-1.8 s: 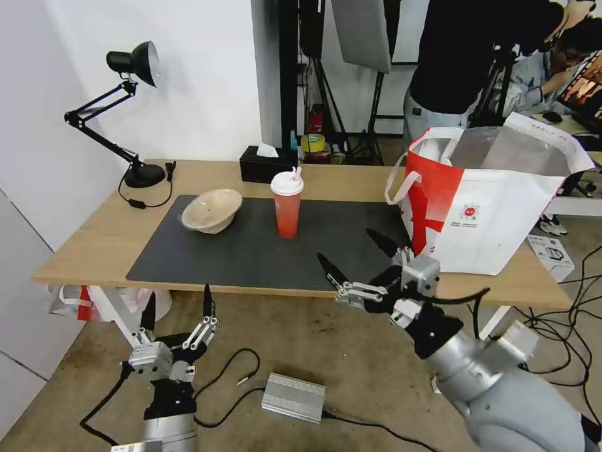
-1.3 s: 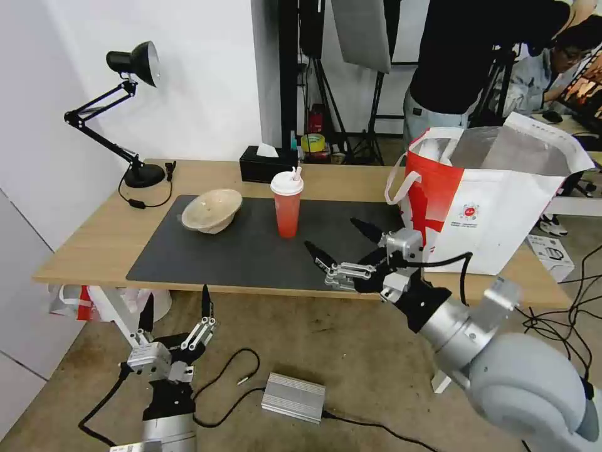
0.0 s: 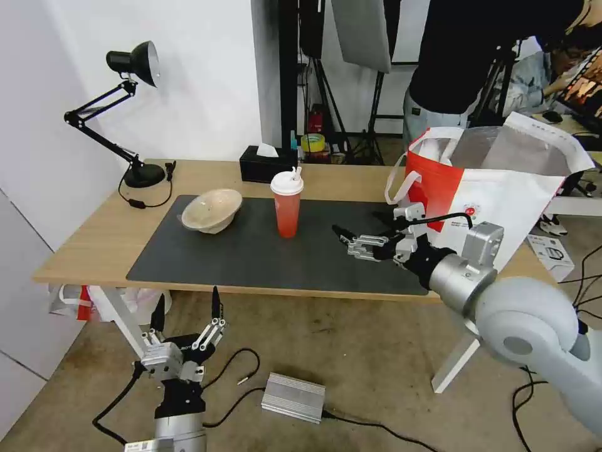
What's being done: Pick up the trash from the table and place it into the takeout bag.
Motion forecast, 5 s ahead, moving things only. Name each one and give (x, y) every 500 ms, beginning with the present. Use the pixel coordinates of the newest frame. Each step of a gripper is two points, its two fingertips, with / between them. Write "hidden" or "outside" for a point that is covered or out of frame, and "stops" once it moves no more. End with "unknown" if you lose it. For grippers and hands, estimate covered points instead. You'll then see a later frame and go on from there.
robot's right gripper: (373, 214)/(334, 228) (364, 203)/(326, 217) (348, 193)/(312, 208) (343, 187)/(307, 201) (336, 187)/(302, 200) (326, 185)/(293, 197) (324, 186)/(292, 198) (321, 189)/(290, 201) (317, 192)/(287, 204) (308, 192)/(278, 205) (308, 193)/(279, 206)

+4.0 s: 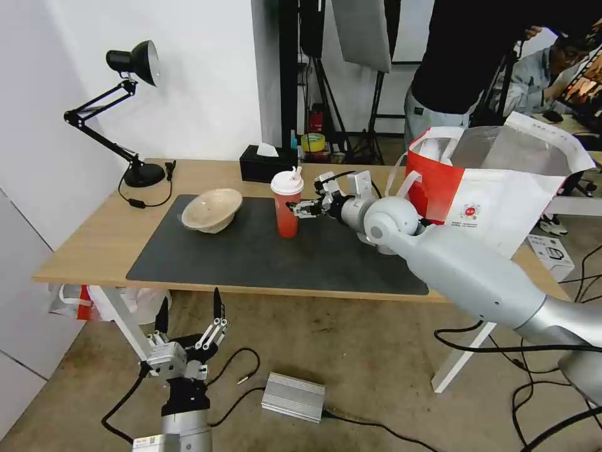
red drink cup with white lid: (287, 203) (287, 203) (287, 203) (287, 203) (288, 202) (290, 200) (293, 196) (296, 193) (316, 168) (347, 132) (384, 110)
robot's right gripper: (317, 192)/(287, 204) (308, 192)/(278, 205) (308, 193)/(279, 206) (307, 195)/(278, 208) (306, 198)/(278, 211) (298, 200)/(282, 208) (292, 204)/(290, 205) (295, 197)/(294, 198) (311, 170)/(310, 171) (343, 136)/(342, 136) (384, 111)/(382, 111)

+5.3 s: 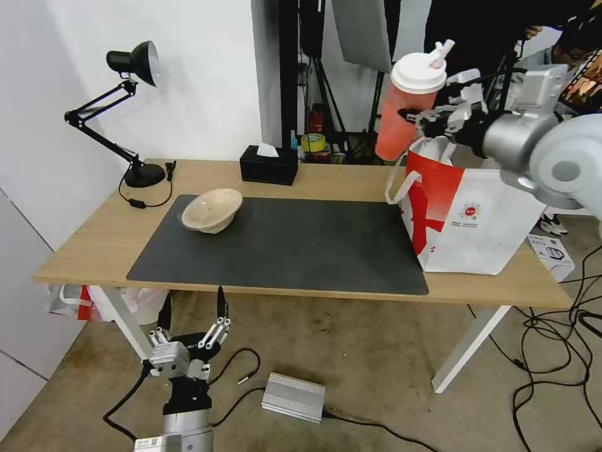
red drink cup with white lid: (408, 105) (449, 99) (489, 93) (506, 102) (504, 120) (493, 132) hidden hidden hidden hidden hidden
robot's left gripper: (168, 299)/(221, 289) (170, 297)/(223, 288) (171, 296)/(224, 287) (170, 296)/(223, 288) (171, 296)/(223, 288) (170, 296)/(222, 288) (170, 295)/(222, 287) (169, 295)/(221, 287) (167, 296)/(220, 287) (157, 298)/(211, 287) (156, 297)/(210, 286)
robot's right gripper: (405, 111)/(404, 111) (452, 104)/(451, 104) (484, 97)/(483, 97) (505, 110)/(503, 110) (500, 125)/(499, 125) (493, 134)/(486, 134) (498, 136)/(468, 138) (499, 132)/(459, 137) (489, 101)/(443, 111) (459, 102)/(405, 112) (438, 152)/(385, 160)

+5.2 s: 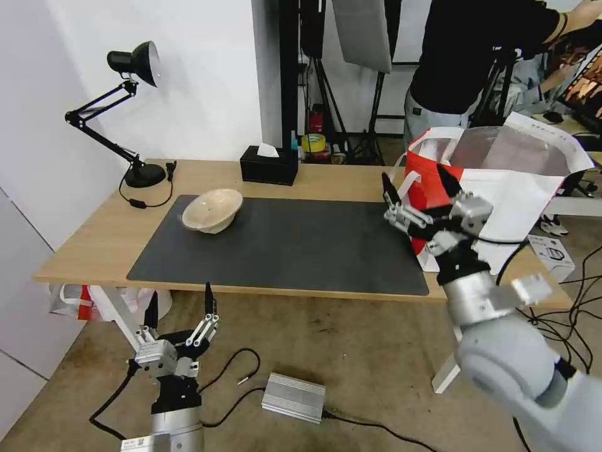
robot's left gripper: (155, 297)/(209, 286) (155, 297)/(209, 286) (156, 297)/(210, 285) (155, 296)/(209, 284) (154, 297)/(208, 286) (153, 298)/(207, 286) (158, 298)/(212, 287) (157, 298)/(211, 287) (151, 294)/(205, 282) (122, 279)/(179, 263) (111, 271)/(149, 240)
robot's right gripper: (439, 167)/(385, 175) (453, 201)/(397, 206) (445, 252)/(389, 255) (436, 279)/(382, 281) (431, 291)/(377, 292) (435, 289)/(381, 289) (440, 297)/(385, 295) (443, 300)/(388, 297) stops

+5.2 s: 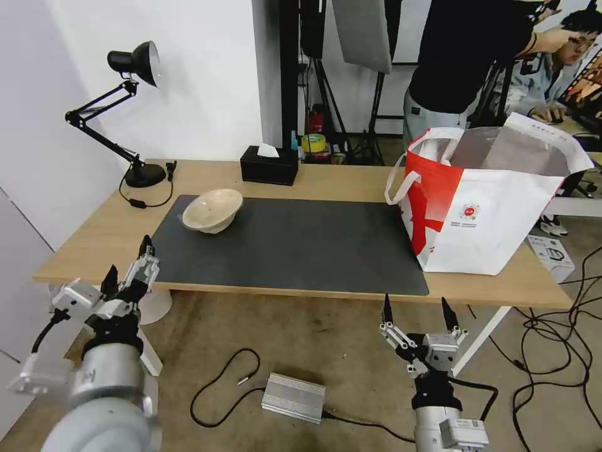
robot's left gripper: (114, 271)/(147, 238) (133, 252)/(157, 216) (137, 237)/(163, 201) (131, 242)/(165, 211) (145, 245)/(179, 215) (146, 242)/(178, 212) (158, 239)/(188, 210) (173, 236)/(202, 208) (186, 235)/(213, 207) (190, 232)/(216, 204) (194, 233)/(219, 205)

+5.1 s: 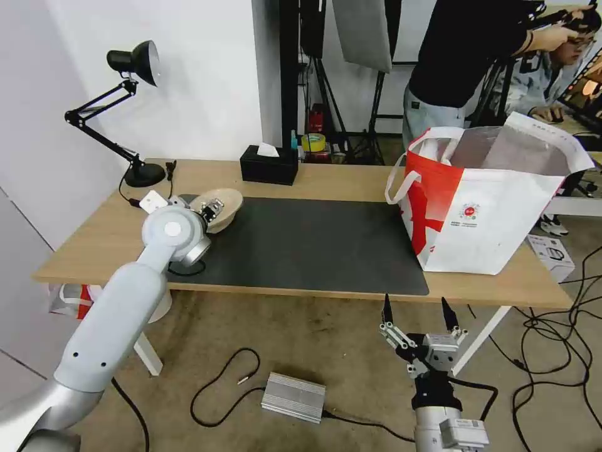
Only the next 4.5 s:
robot's left gripper: (193, 234)/(218, 206) (194, 229)/(219, 201) (194, 229)/(218, 201) (192, 228)/(216, 201) (186, 223)/(209, 195) (184, 229)/(207, 200) (187, 231)/(209, 201) (191, 234)/(213, 204) (195, 233)/(216, 204) (199, 232)/(219, 203)

